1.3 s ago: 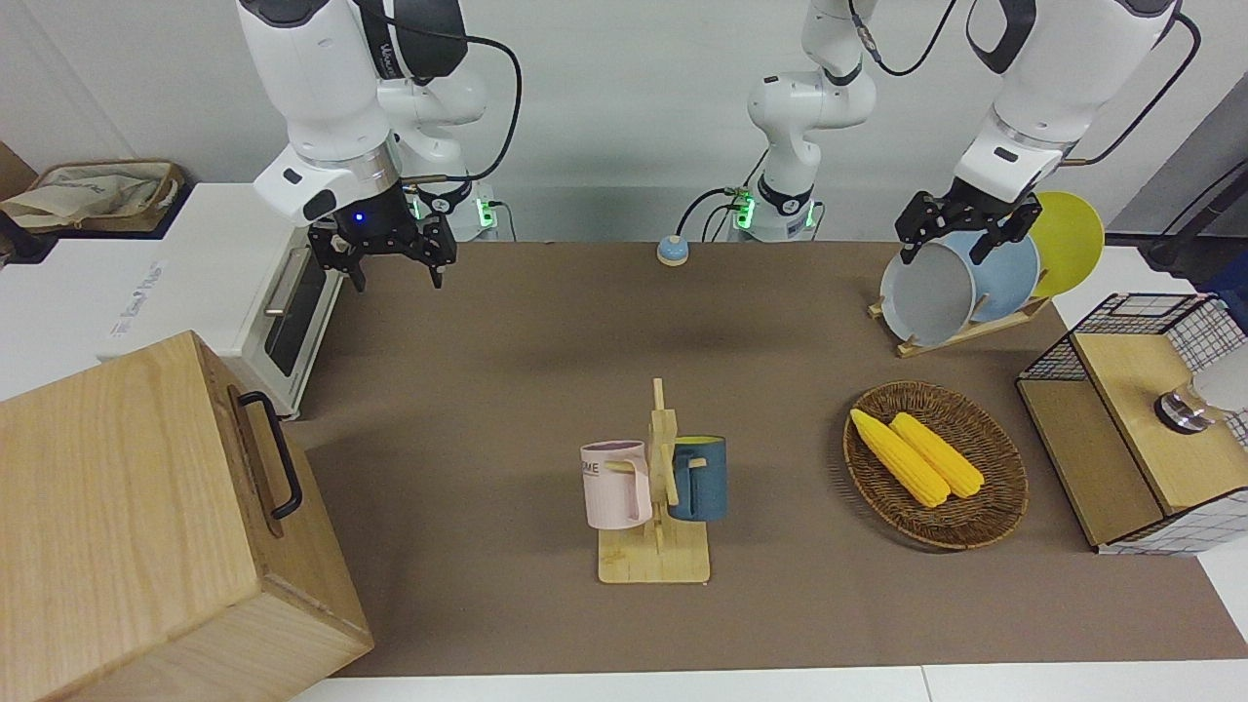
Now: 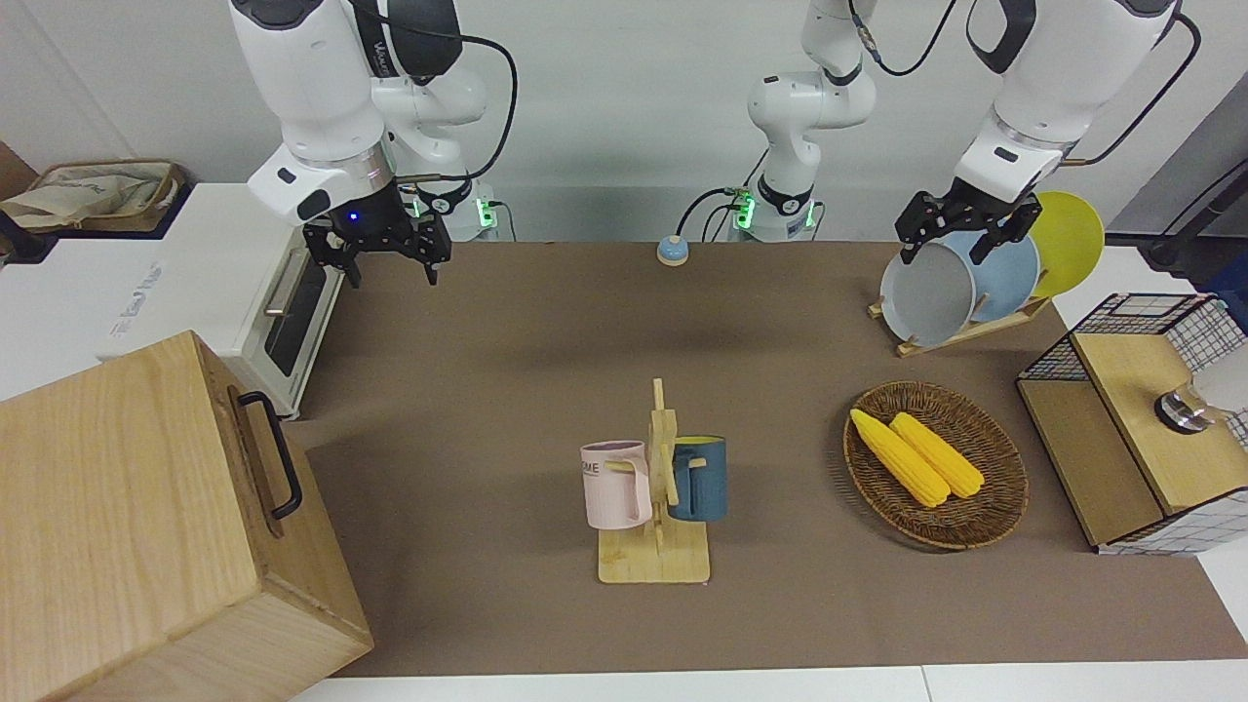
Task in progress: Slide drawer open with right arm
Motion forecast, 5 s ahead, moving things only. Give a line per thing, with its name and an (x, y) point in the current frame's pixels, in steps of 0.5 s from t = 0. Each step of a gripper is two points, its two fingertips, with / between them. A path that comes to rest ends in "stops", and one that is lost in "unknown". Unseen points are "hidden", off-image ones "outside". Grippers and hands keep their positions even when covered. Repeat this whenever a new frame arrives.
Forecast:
wooden drawer with black handle: (140, 532) (140, 532) (140, 532) (140, 532) (140, 532) (140, 532) (140, 532) (140, 532) (150, 528) (256, 475) (326, 443)
small green packet: hidden hidden hidden hidden hidden hidden hidden hidden hidden (339, 408) (388, 388)
left gripper: (357, 287)/(433, 283) (325, 297)/(413, 301) (302, 304)/(398, 314) (302, 363)/(377, 389) (298, 400)/(354, 430) (285, 424)/(326, 458) (263, 442)/(294, 470) (256, 454)/(275, 471) (268, 455)/(277, 464) (377, 406)/(386, 418) (443, 376)/(452, 388)

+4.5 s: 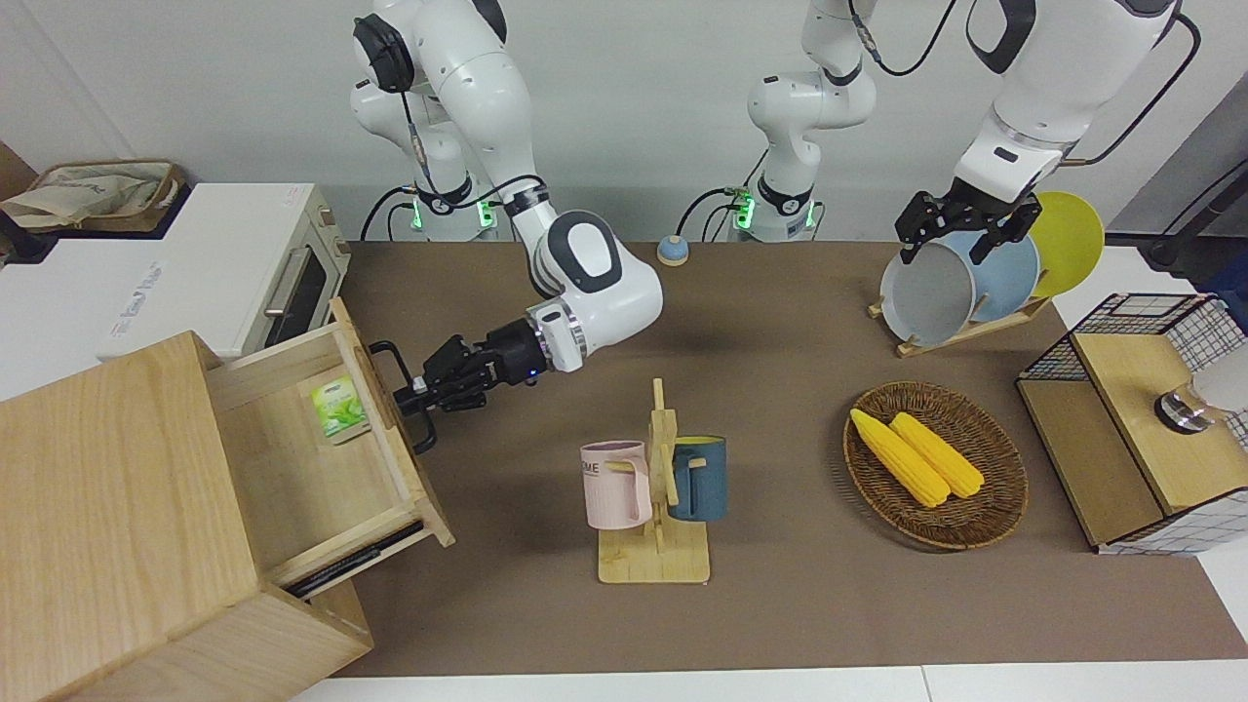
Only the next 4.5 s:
wooden drawer with black handle: (275, 466) (327, 442) (349, 431) (356, 427) stops
small green packet: (339, 408) (389, 387) (409, 378) (416, 373) stops
left gripper: (396, 398)/(406, 409) (444, 376)/(454, 388) (466, 369)/(474, 380) (479, 360)/(487, 375) (489, 348)/(501, 375) (496, 331)/(519, 374) (511, 318)/(542, 356) (501, 268)/(551, 301) (456, 238)/(524, 261) (355, 261)/(437, 267)

